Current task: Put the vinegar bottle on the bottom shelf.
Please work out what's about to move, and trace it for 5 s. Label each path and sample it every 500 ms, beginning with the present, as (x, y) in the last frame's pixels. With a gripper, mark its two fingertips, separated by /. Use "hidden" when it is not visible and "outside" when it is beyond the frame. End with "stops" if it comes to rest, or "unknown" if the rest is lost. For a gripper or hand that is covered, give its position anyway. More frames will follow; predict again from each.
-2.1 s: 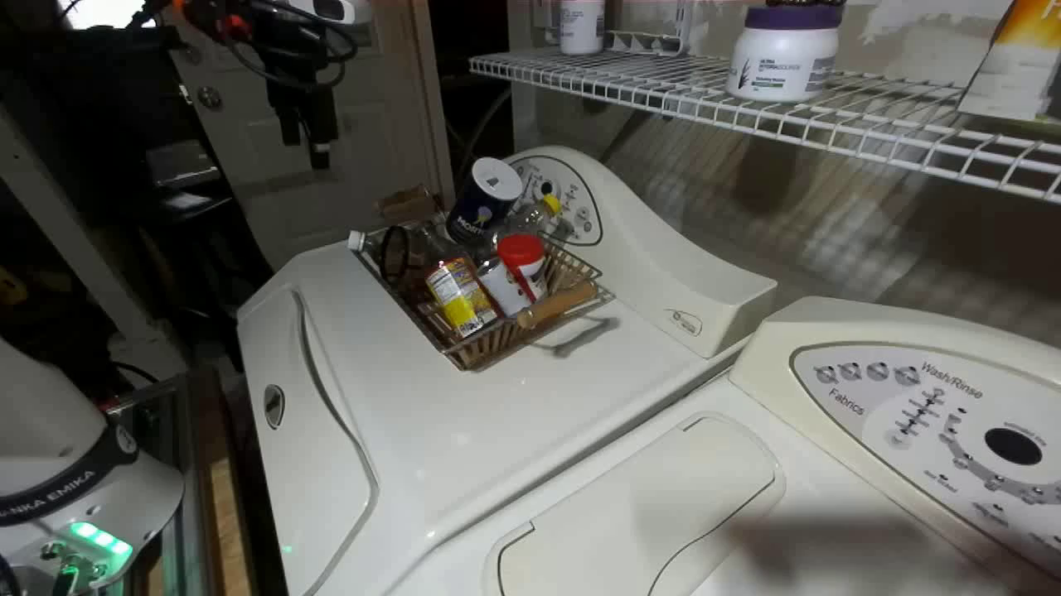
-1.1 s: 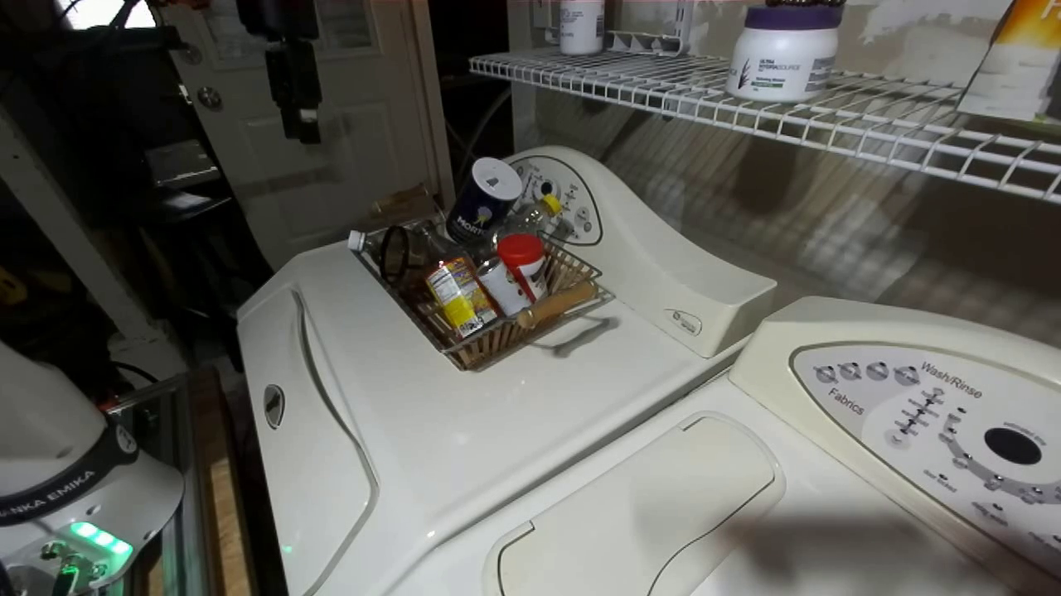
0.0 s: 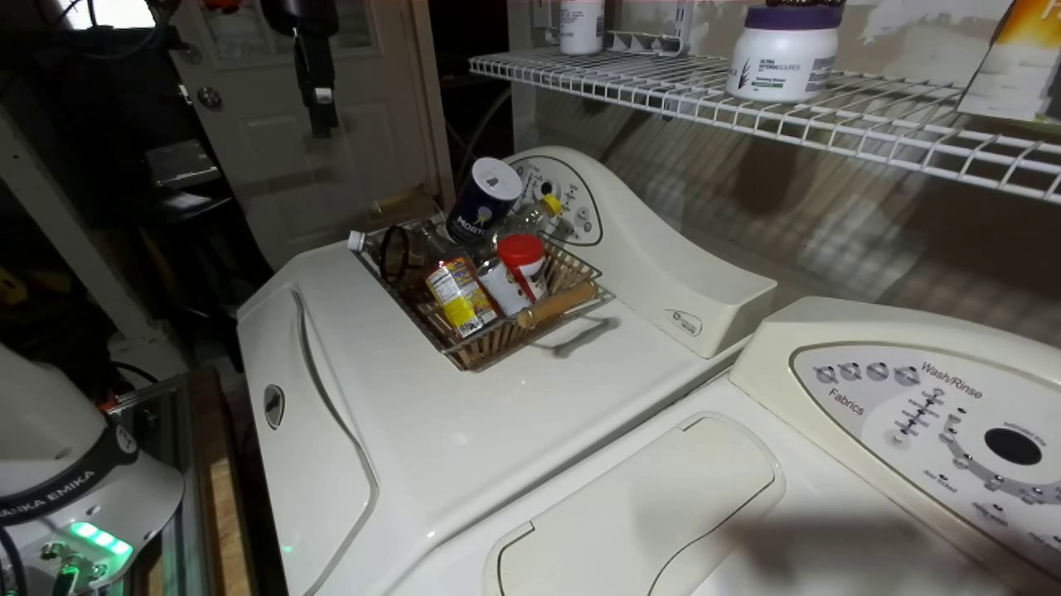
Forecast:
gripper: (328, 126)/(324, 137) (346, 137)/(344, 148) (362, 146)/(363, 158) (362, 146)/(363, 157) (362, 146)/(363, 157) (362, 146)/(363, 158) (378, 140)/(380, 159) (406, 160)/(405, 179) (417, 186)/(421, 201) (409, 203)/(416, 215) (410, 217)/(418, 226)

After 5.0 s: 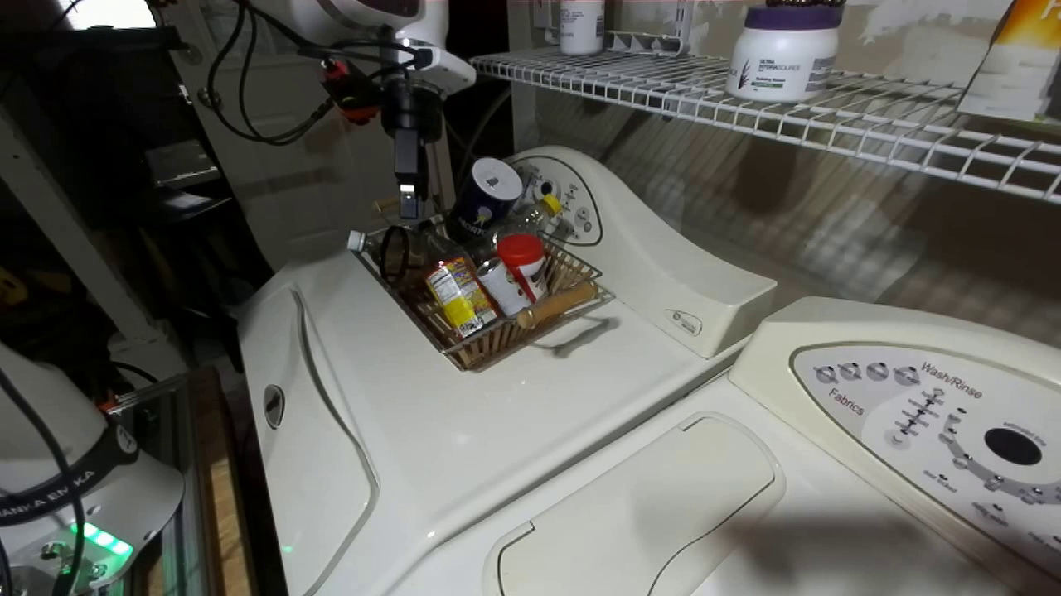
vinegar bottle with yellow label: (454, 288) (453, 290) (453, 290) (437, 284) (431, 270) (423, 250) (431, 263) (439, 278) (448, 293) stops
small bottle with white label: (501, 285) (501, 285) (501, 285) (487, 294) (481, 298) (479, 298) (483, 297) (488, 296) stops
gripper: (410, 217)/(418, 226) (413, 230)/(417, 233) (415, 231)/(418, 233) (403, 209)/(406, 213) (401, 192)/(405, 196) (400, 171)/(404, 176) (420, 186)/(425, 189) (438, 200)/(442, 202) (420, 201)/(434, 204) (417, 228)/(436, 231) (413, 239)/(431, 242)

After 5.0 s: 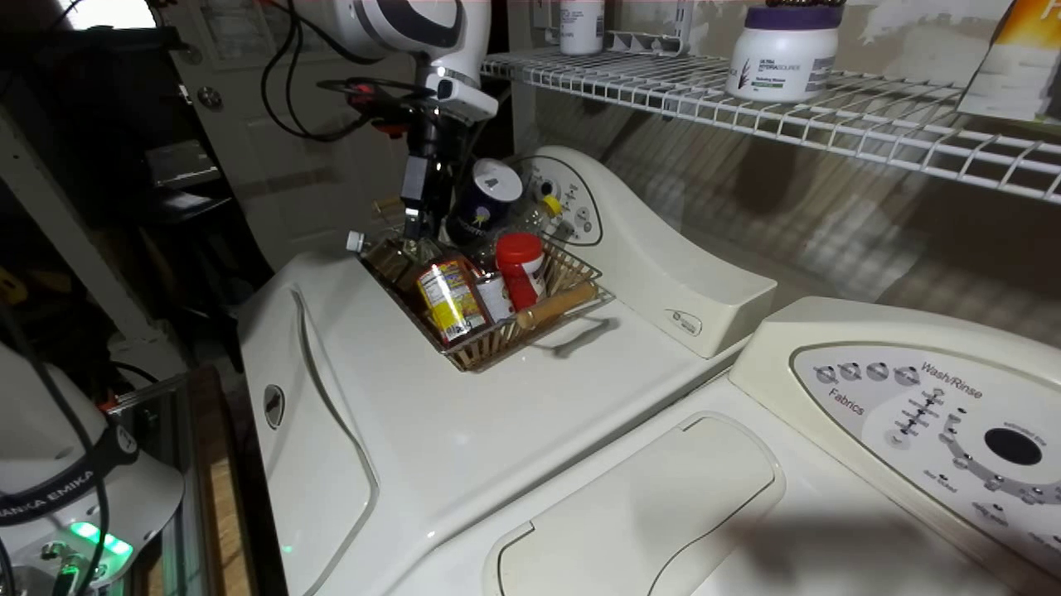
vinegar bottle with yellow label: (448, 293) (448, 293) (445, 296) (450, 285) (458, 269) (466, 253) (450, 225) (429, 195) (426, 173) (422, 167) (418, 112)
small bottle with white label: (492, 295) (492, 295) (494, 293) (503, 292) (515, 290) (526, 288) (511, 290) (489, 293) (472, 320) stops
gripper: (413, 239)/(431, 242) (414, 253)/(424, 255) (402, 255)/(411, 256) (405, 252)/(416, 250) (419, 226)/(430, 222) (424, 207)/(437, 200) (405, 176)/(419, 169) (381, 147)/(397, 140) (380, 123)/(395, 116) (376, 122)/(392, 115) (372, 53)/(390, 44)

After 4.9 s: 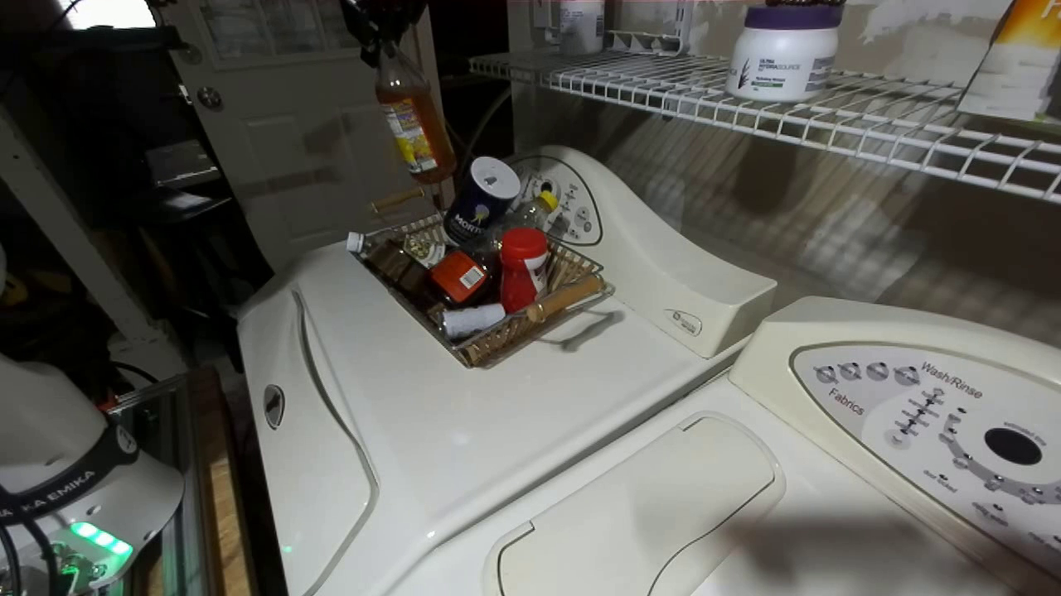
vinegar bottle with yellow label: (413, 121) (449, 51) (481, 26) (508, 22) (534, 20) (562, 18) (579, 20) (579, 20) (578, 22) stops
gripper: (370, 65)/(387, 56) outside outside outside outside outside outside outside outside outside outside

